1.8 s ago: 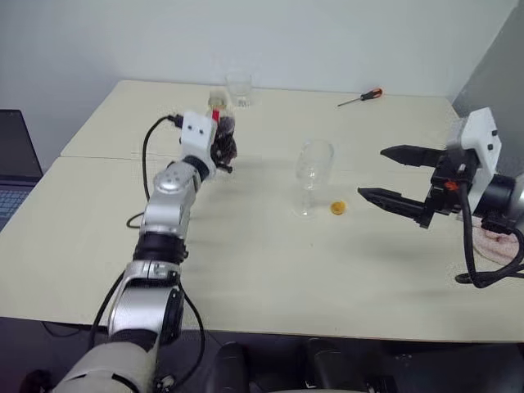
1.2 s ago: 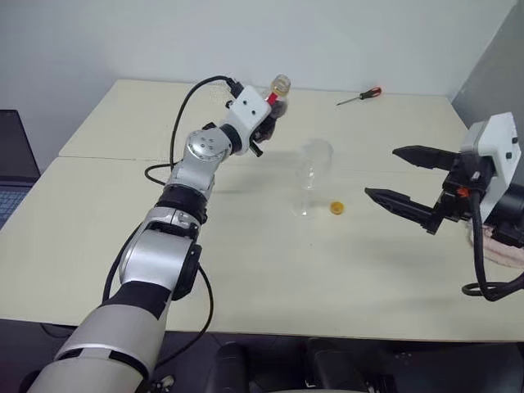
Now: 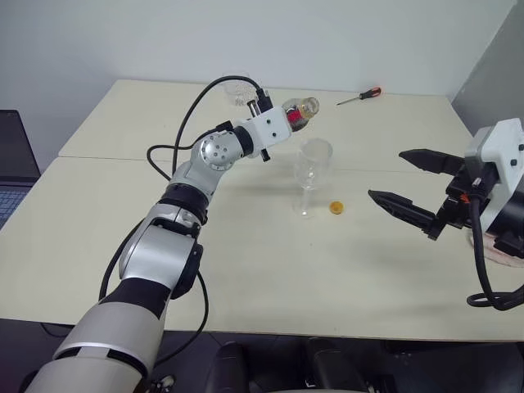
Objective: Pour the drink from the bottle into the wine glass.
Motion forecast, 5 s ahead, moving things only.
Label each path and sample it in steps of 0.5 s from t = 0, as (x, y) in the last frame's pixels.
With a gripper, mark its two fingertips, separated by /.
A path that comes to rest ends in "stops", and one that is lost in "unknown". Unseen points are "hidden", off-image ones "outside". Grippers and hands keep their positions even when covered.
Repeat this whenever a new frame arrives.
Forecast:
clear bottle of dark drink with red label: (283, 120) (281, 123) (278, 120) (269, 119) (270, 123) (275, 115) (276, 114) (276, 114) (278, 111) stops
left gripper: (270, 112)/(282, 135) (269, 113)/(276, 137) (267, 108)/(271, 133) (260, 106)/(260, 131) (261, 109)/(260, 133) (269, 101)/(263, 125) (272, 98)/(263, 123) (273, 98)/(263, 123) stops
right gripper: (398, 155)/(368, 192) (393, 157)/(363, 195) (391, 159)/(362, 196) (386, 160)/(358, 198) stops

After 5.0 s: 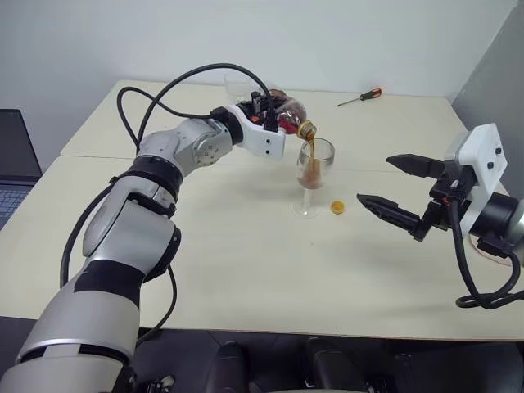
clear bottle of dark drink with red label: (277, 109) (275, 110) (278, 107) (279, 106) (280, 105) (281, 106) (284, 103) (260, 112) (219, 130) (192, 165) (192, 165)
left gripper: (277, 97)/(263, 119) (276, 98)/(261, 120) (279, 96)/(264, 117) (281, 95)/(265, 116) (282, 94)/(266, 114) (283, 94)/(267, 115) (286, 91)/(270, 112) (258, 107)/(256, 121) (210, 137)/(231, 140) (178, 170)/(203, 170) (170, 163)/(207, 164)
right gripper: (386, 160)/(356, 196) (385, 161)/(355, 196) (384, 163)/(355, 198) (386, 164)/(356, 199) (388, 165)/(357, 199) (386, 168)/(355, 201) (384, 169)/(354, 203) (382, 167)/(353, 200) (377, 162)/(352, 195) (364, 163)/(342, 196) (359, 162)/(338, 196)

